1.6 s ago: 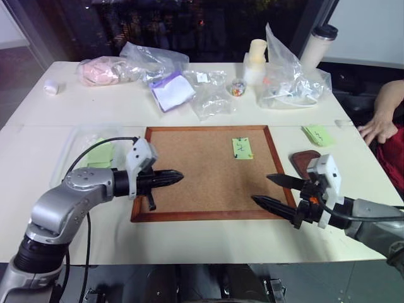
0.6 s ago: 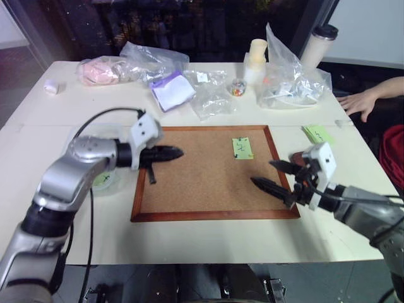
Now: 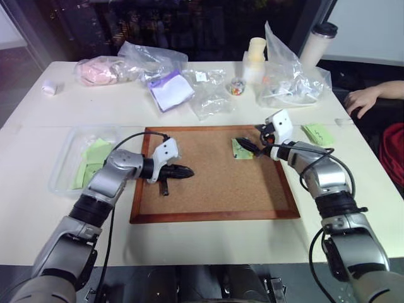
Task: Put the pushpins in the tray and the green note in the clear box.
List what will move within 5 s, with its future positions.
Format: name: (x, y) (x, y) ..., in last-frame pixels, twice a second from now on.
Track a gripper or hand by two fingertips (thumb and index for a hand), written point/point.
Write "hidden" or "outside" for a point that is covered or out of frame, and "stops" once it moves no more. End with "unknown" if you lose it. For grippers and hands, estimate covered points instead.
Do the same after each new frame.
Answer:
green pushpin: (239, 140) (239, 140) (240, 138) (259, 130) (303, 152) (302, 160) (302, 163) stops
right gripper: (235, 138)/(254, 126) (235, 139)/(247, 132) (236, 136)/(243, 133) (256, 129)/(259, 127) (301, 151)/(304, 148) (298, 158)/(302, 156) (287, 159)/(301, 154) (249, 162)/(266, 153) (245, 160)/(257, 153) (242, 162)/(255, 155) (244, 162)/(252, 158)

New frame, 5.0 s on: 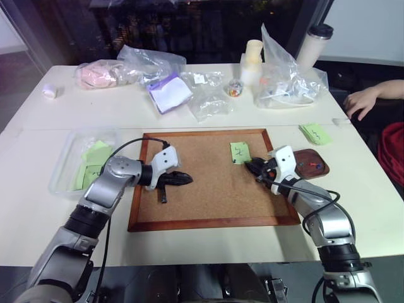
green paper note: (241, 153) (240, 152) (239, 152) (238, 152) (238, 151) (238, 151) (238, 151) (238, 151) (237, 151) (239, 149) (242, 141)
yellow pushpin: (250, 160) (249, 159) (256, 158) (295, 156) (312, 161) (312, 166) (314, 167) stops
dark blue pushpin: (234, 161) (234, 161) (233, 161) (233, 161) (233, 161) (233, 161) (233, 161) (232, 161) (232, 162) (233, 158) (235, 151)
left gripper: (193, 181)/(192, 179) (192, 181)/(192, 179) (192, 181)/(191, 179) (192, 181)/(191, 179) (192, 181)/(192, 180) (192, 182)/(192, 180) (192, 182)/(191, 180) (192, 182)/(191, 180) (191, 182)/(191, 180) (192, 181)/(190, 176) (193, 180)/(189, 167)
right gripper: (244, 162)/(252, 158) (246, 160)/(250, 157) (254, 158)/(257, 156) (292, 155)/(295, 153) (308, 159)/(315, 157) (301, 157)/(321, 154) (287, 149)/(313, 145) (261, 155)/(276, 151) (234, 160)/(239, 157) (230, 158)/(233, 156) (232, 150)/(235, 148)

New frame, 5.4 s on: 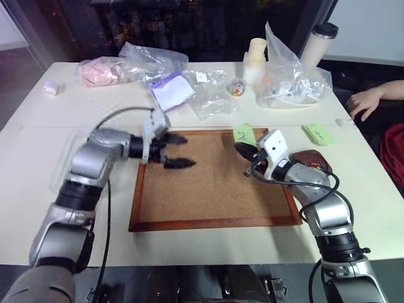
green paper note: (245, 136) (243, 129) (239, 128) (236, 129) (235, 129) (226, 133) (225, 145) (223, 154) (221, 156) (215, 155) (215, 154)
dark blue pushpin: (237, 146) (234, 141) (230, 140) (228, 141) (228, 141) (258, 114) (324, 151) (311, 162) (309, 158) (314, 156) (315, 155)
left gripper: (196, 163)/(187, 141) (224, 131)/(219, 129) (242, 124)/(238, 126) (246, 124)/(243, 126) (244, 124)/(243, 126) (235, 128)/(234, 129) (239, 145)/(238, 143) (237, 154)/(236, 153) (235, 156)/(234, 155) (229, 154)/(227, 153) (228, 154)/(227, 152)
right gripper: (234, 145)/(237, 143) (231, 140)/(234, 138) (227, 140)/(230, 137) (225, 141)/(227, 138) (225, 140)/(227, 138) (254, 112)/(258, 110) (323, 149)/(325, 147) (309, 160)/(312, 158) (306, 156)/(310, 153) (312, 154)/(316, 151) (312, 152)/(316, 150)

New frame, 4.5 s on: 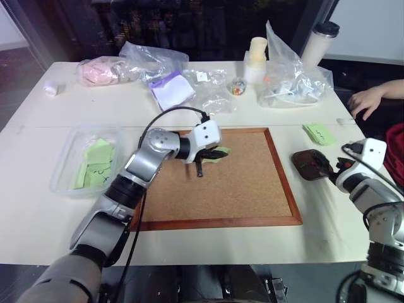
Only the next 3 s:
green paper note: (215, 155) (215, 154) (215, 154) (213, 153) (208, 150) (172, 114) (68, 119)
left gripper: (229, 154)/(227, 153) (228, 154)/(227, 152) (228, 153)/(227, 152) (227, 152)/(225, 150) (220, 149)/(219, 148) (181, 110)/(180, 109) (69, 118)/(67, 117)
right gripper: (312, 154)/(316, 151) (312, 152)/(316, 150) (312, 150)/(317, 148) (309, 156)/(316, 154) (311, 153)/(319, 153) (286, 133)/(318, 122) (229, 148)/(240, 120)
human hand: (364, 120)/(353, 119) (365, 120)/(355, 118) (366, 121)/(356, 118) (365, 122)/(355, 119) (354, 122)/(348, 116) (345, 115)/(340, 110) (348, 117)/(343, 112)

